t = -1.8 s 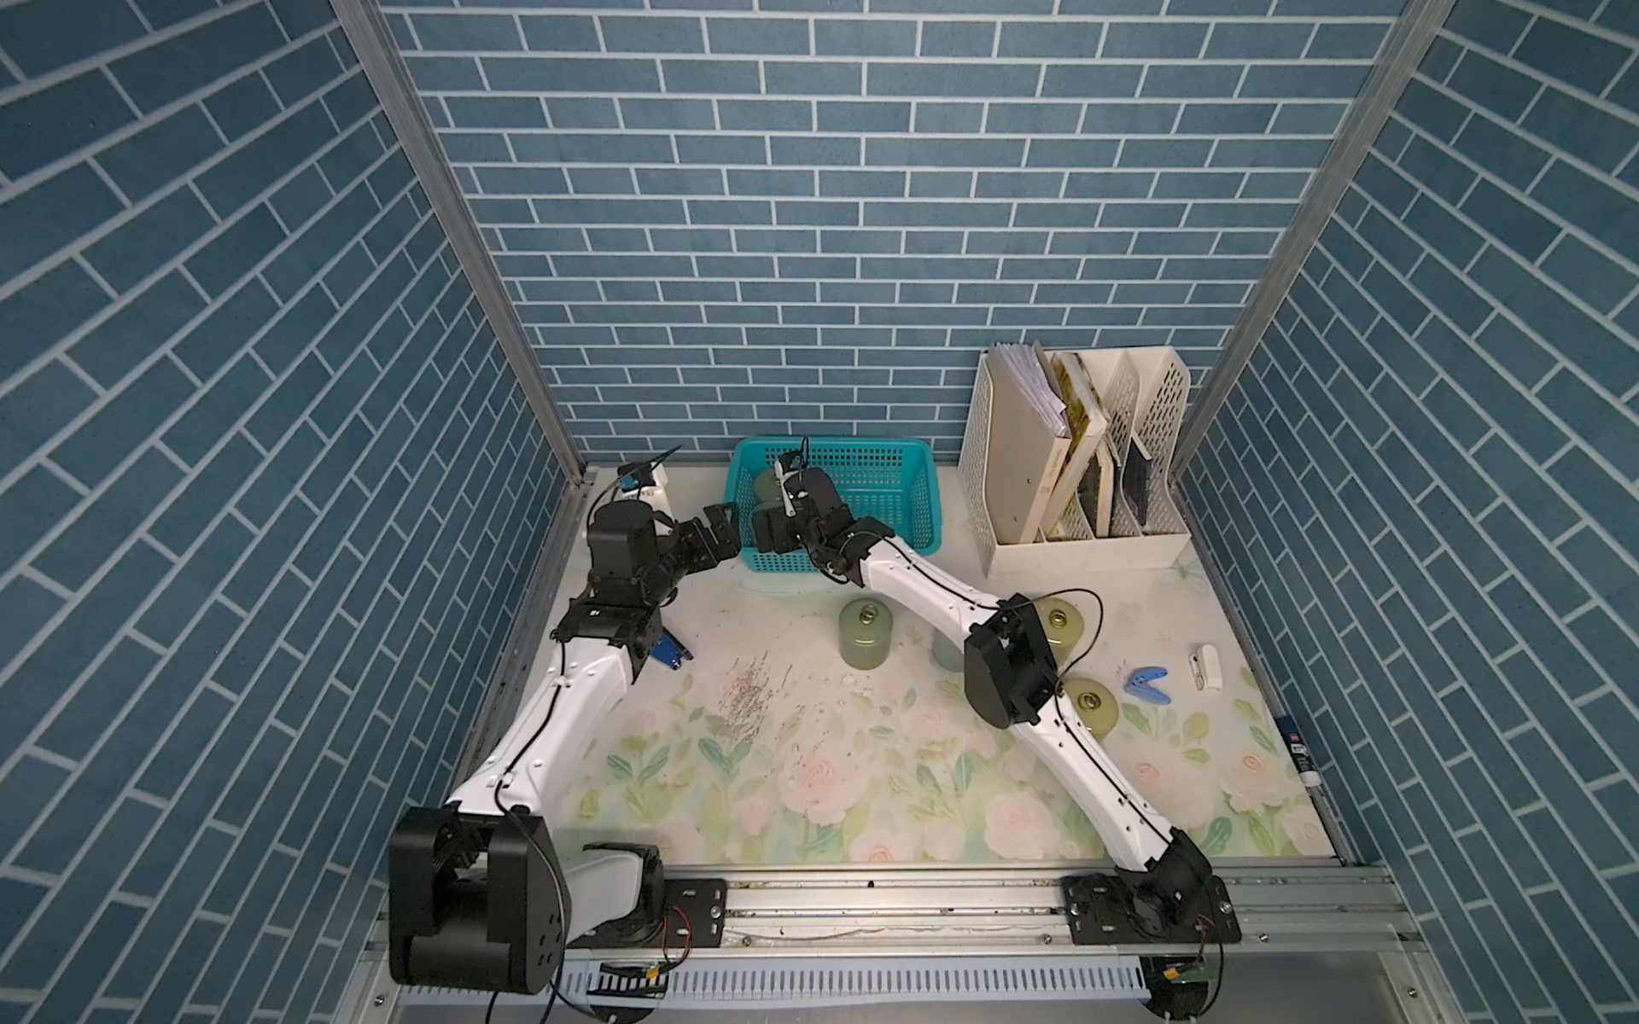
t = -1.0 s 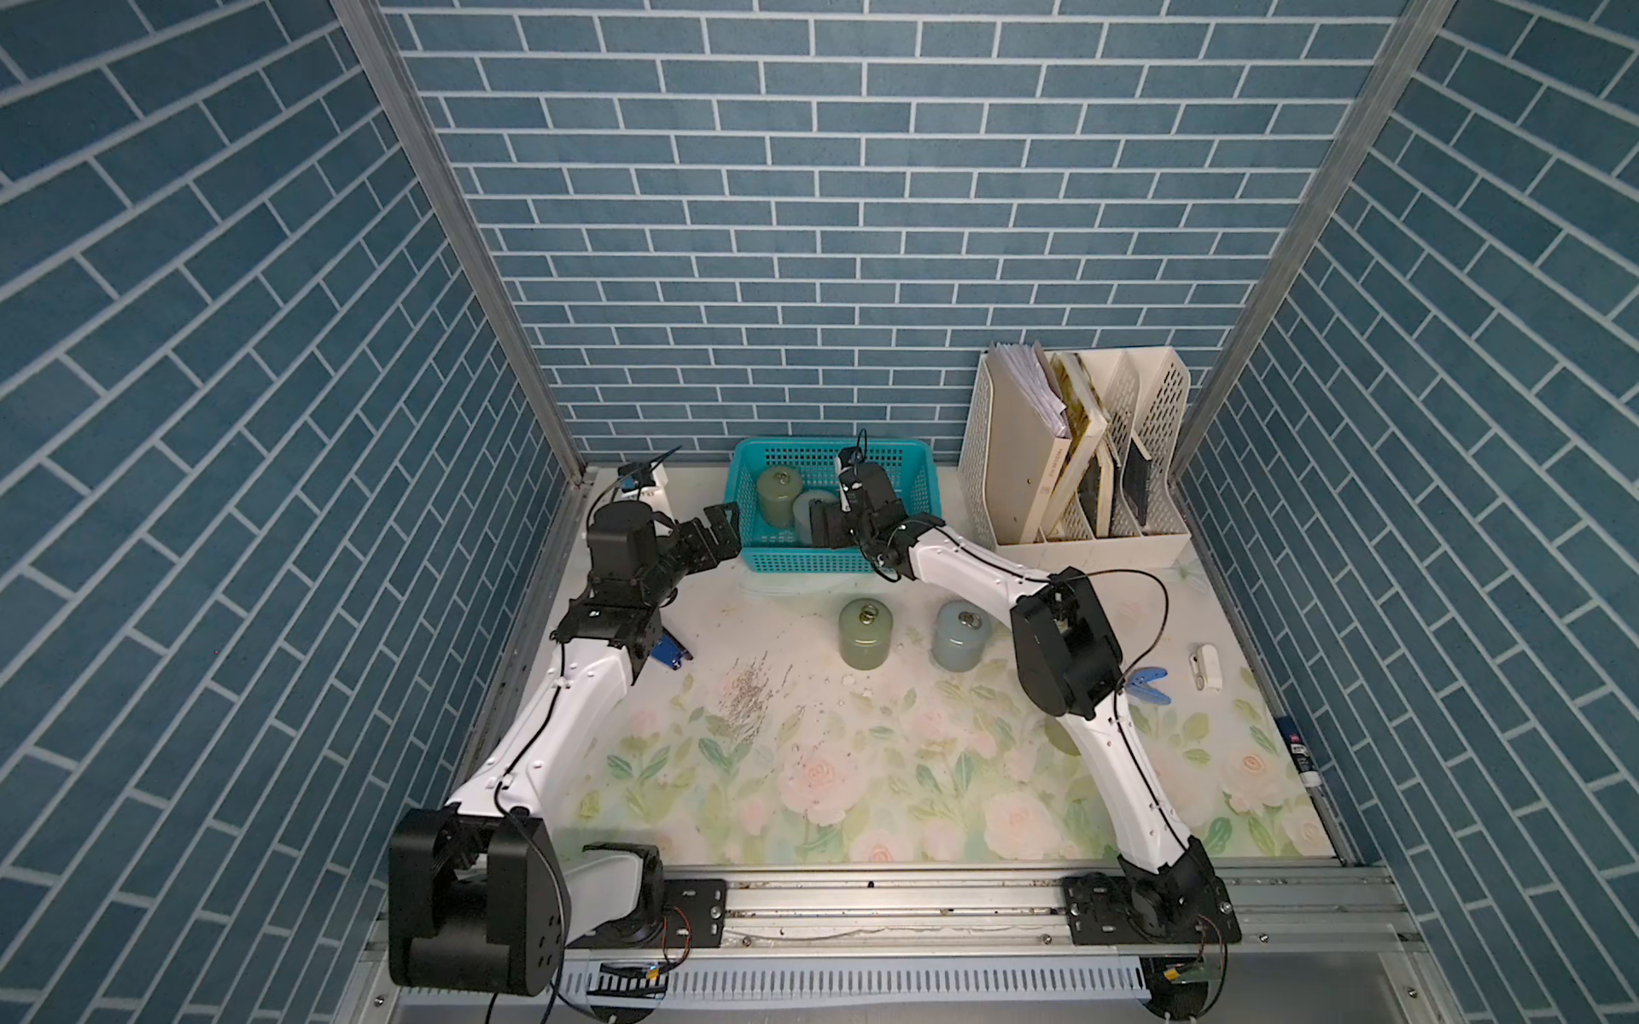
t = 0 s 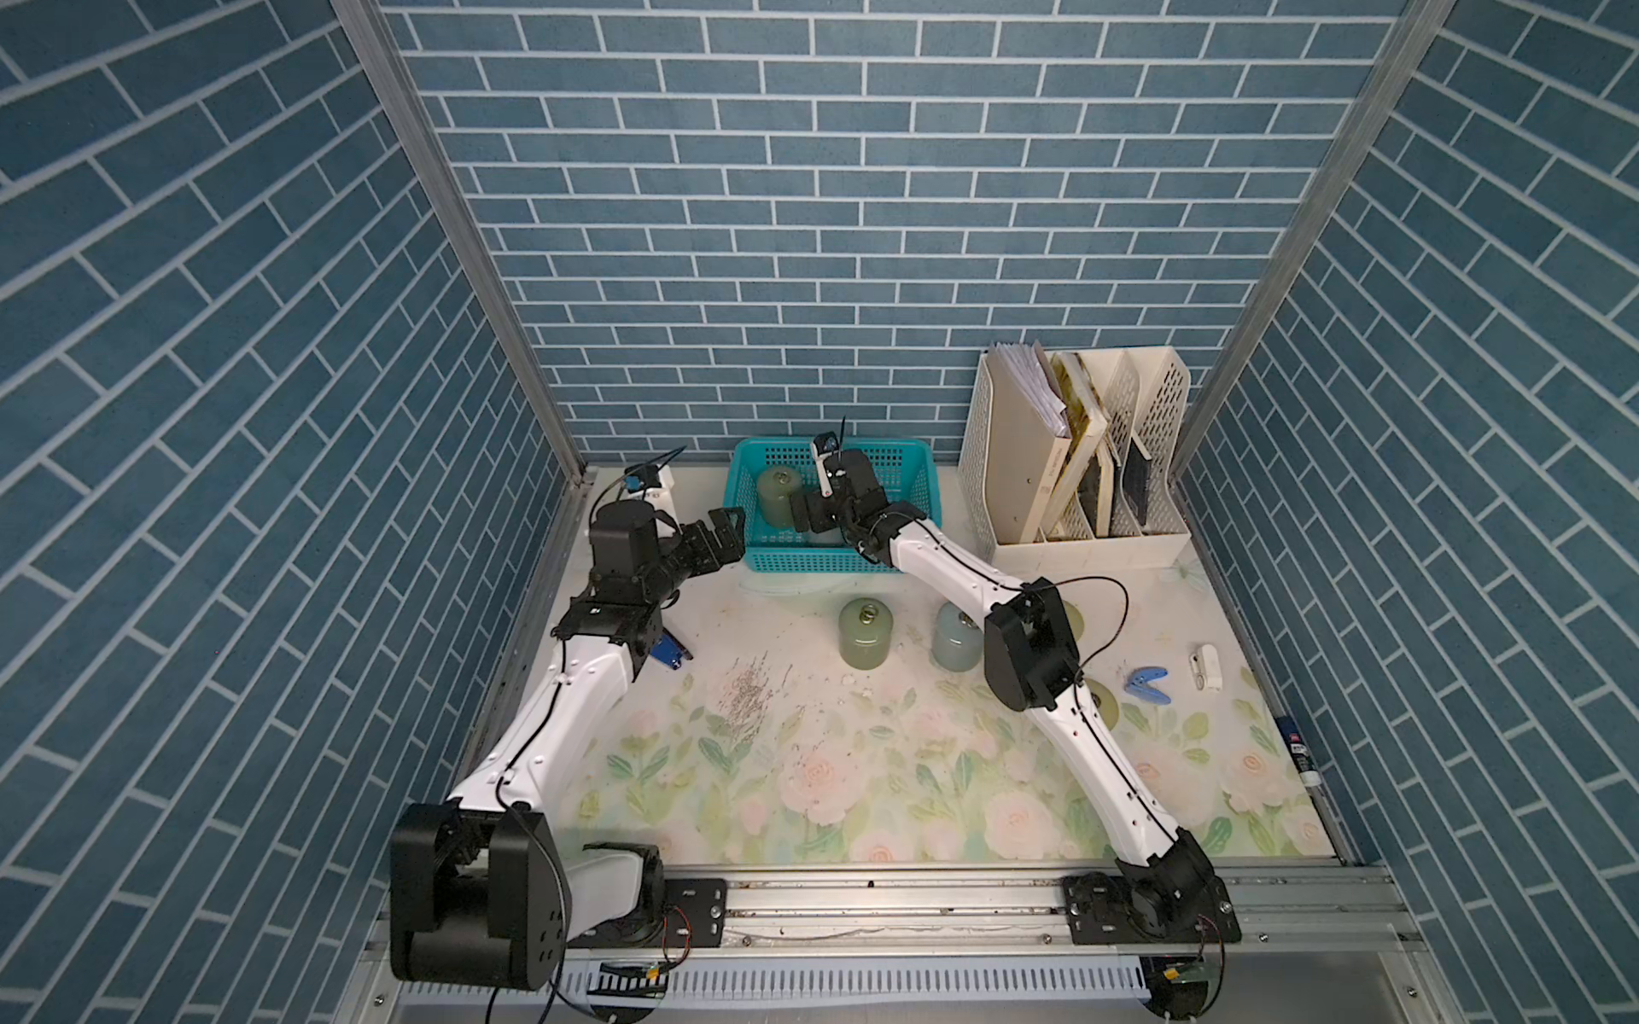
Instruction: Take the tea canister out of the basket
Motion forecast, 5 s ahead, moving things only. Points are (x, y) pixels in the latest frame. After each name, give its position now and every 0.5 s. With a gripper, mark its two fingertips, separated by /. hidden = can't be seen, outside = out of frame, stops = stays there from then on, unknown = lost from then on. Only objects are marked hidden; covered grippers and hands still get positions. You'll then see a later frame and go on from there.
blue-grey tea canister: (817, 517) (817, 517) (822, 517) (843, 520) (876, 463) (917, 600) (952, 659) (978, 701) stops
robot's left gripper: (686, 527)/(742, 513) (686, 527)/(742, 512) (684, 525)/(741, 512) (738, 511)/(796, 511) (761, 499)/(818, 513) (812, 543)/(861, 578) (861, 588)/(904, 631) (865, 587)/(908, 630) (864, 587)/(908, 629) (867, 580)/(911, 621) (761, 459)/(820, 464)
robot's right gripper: (789, 500)/(840, 485) (795, 513)/(844, 497) (801, 511)/(842, 497) (825, 518)/(867, 503) (852, 465)/(901, 445) (897, 620)/(942, 581) (947, 691)/(996, 666) (956, 697)/(1007, 678) (957, 700)/(1008, 682) (950, 692)/(1010, 672) (871, 566)/(933, 545)

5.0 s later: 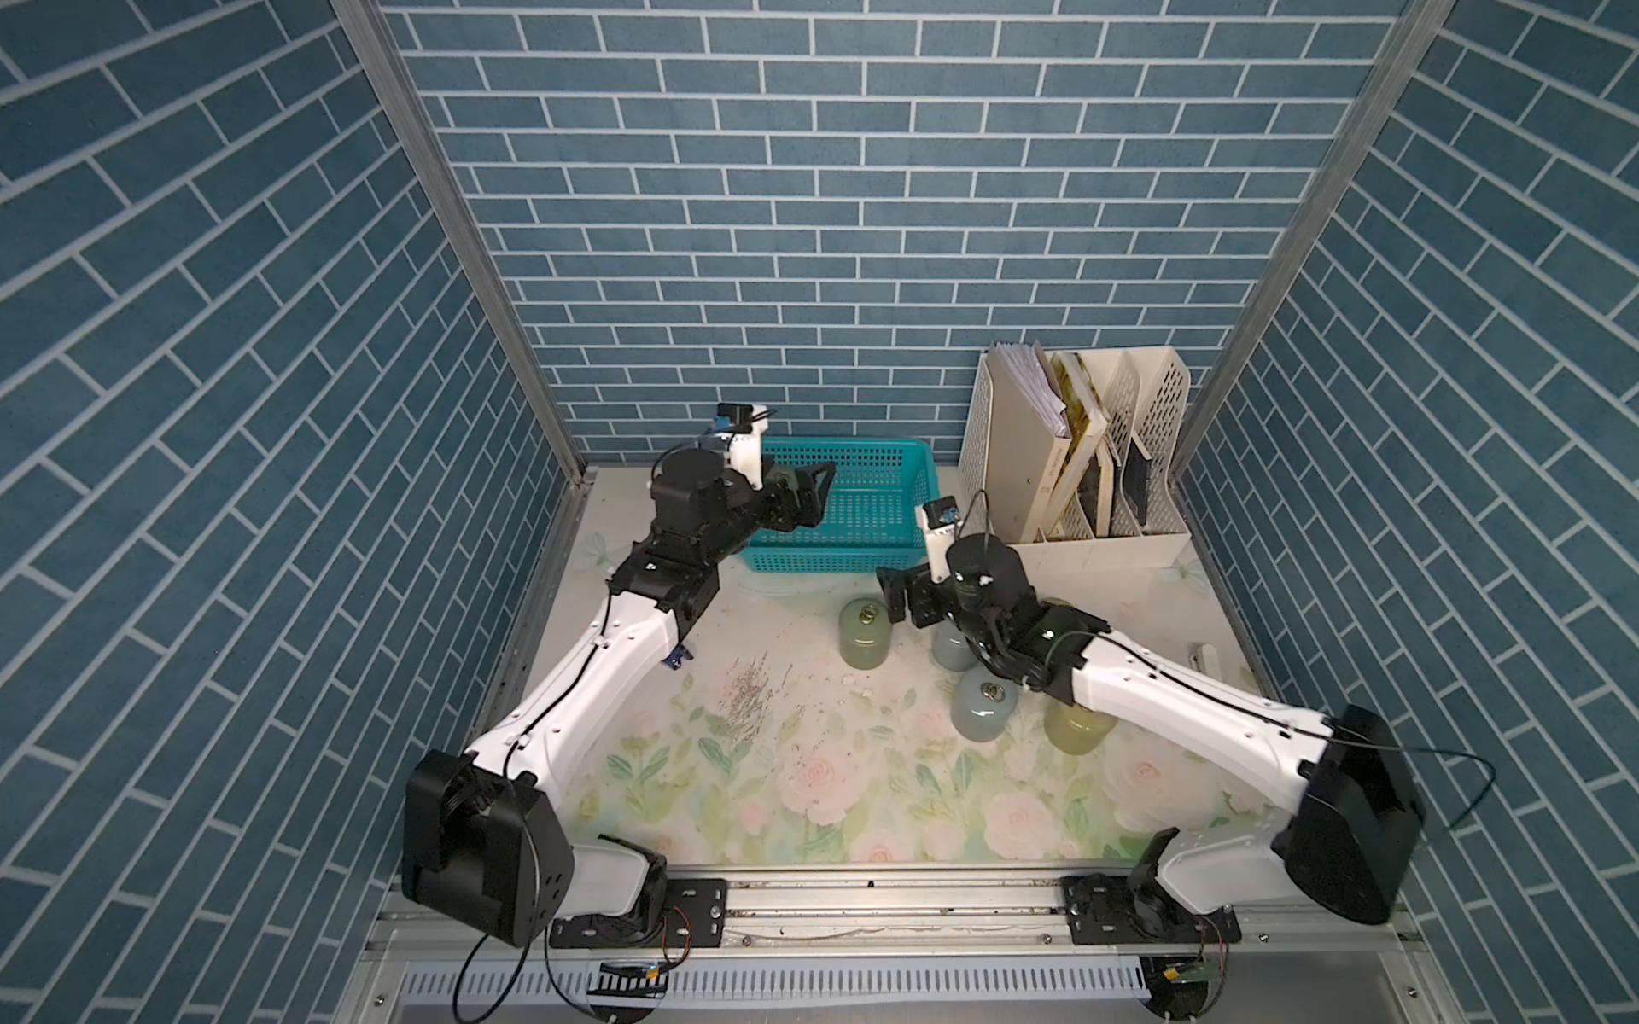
green tea canister: (779, 494) (779, 494) (779, 494) (779, 494) (779, 494) (779, 494) (781, 497) (787, 497) (803, 495) (843, 489) hidden
robot's left gripper: (772, 459)/(832, 467) (702, 482)/(760, 471) (708, 503)/(765, 491) (707, 516)/(764, 504) (710, 488)/(767, 477) (741, 454)/(796, 450) (752, 464)/(806, 463) (760, 485)/(812, 486) (773, 487)/(818, 490) (800, 402)/(858, 408) (853, 621)/(914, 640)
robot's right gripper: (880, 571)/(943, 551) (787, 504)/(838, 483) (772, 512)/(818, 492) (760, 504)/(807, 489) (776, 506)/(823, 493) (869, 410)/(933, 400) (923, 509)/(988, 496) (935, 509)/(1001, 498) (936, 509)/(1003, 499) (952, 499)/(1021, 489) (1014, 405)/(1087, 396)

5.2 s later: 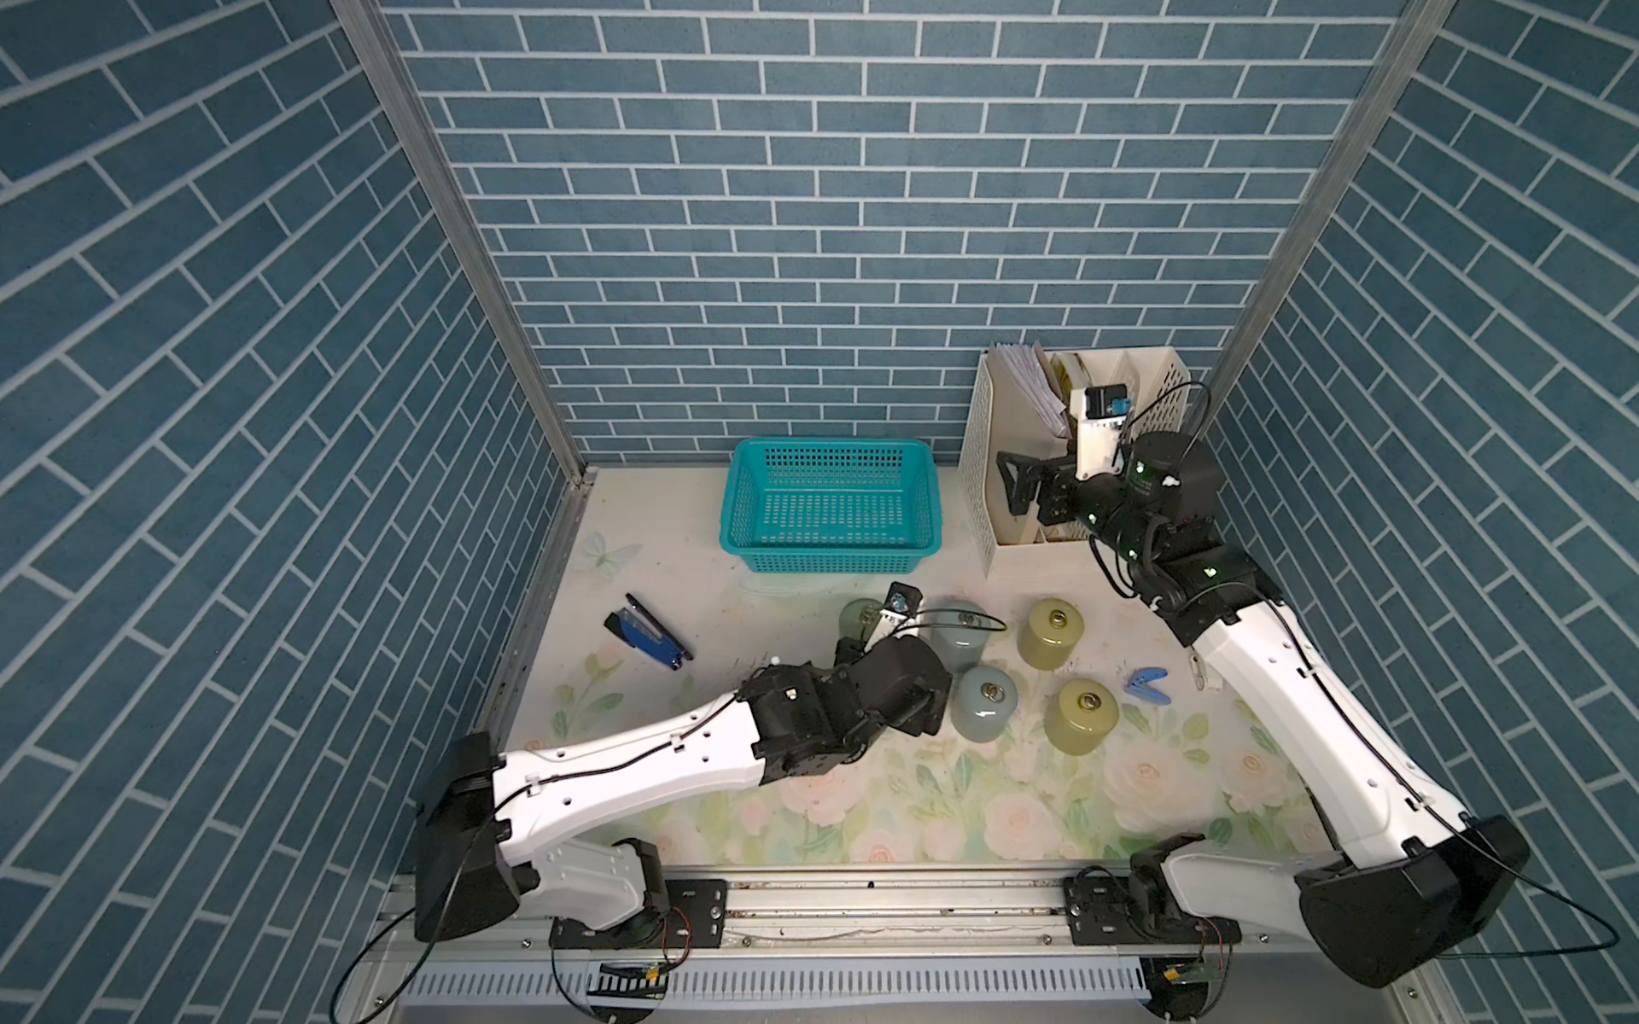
robot's left gripper: (878, 650)/(941, 672) (848, 679)/(905, 699) (847, 680)/(902, 698) (847, 685)/(901, 703) (851, 651)/(917, 671) (658, 532)/(730, 519) (588, 592)/(654, 570) (585, 604)/(651, 585) (617, 598)/(681, 587) (635, 600)/(699, 595) (633, 599)/(699, 594)
robot's right gripper: (1002, 454)/(1069, 444) (1013, 481)/(1081, 476) (1017, 498)/(1086, 496) (1016, 505)/(1085, 503) (1024, 522)/(1094, 519) (1091, 557)/(1164, 571) (1141, 600)/(1212, 624) (1121, 608)/(1188, 628) (1100, 589)/(1167, 603) stops

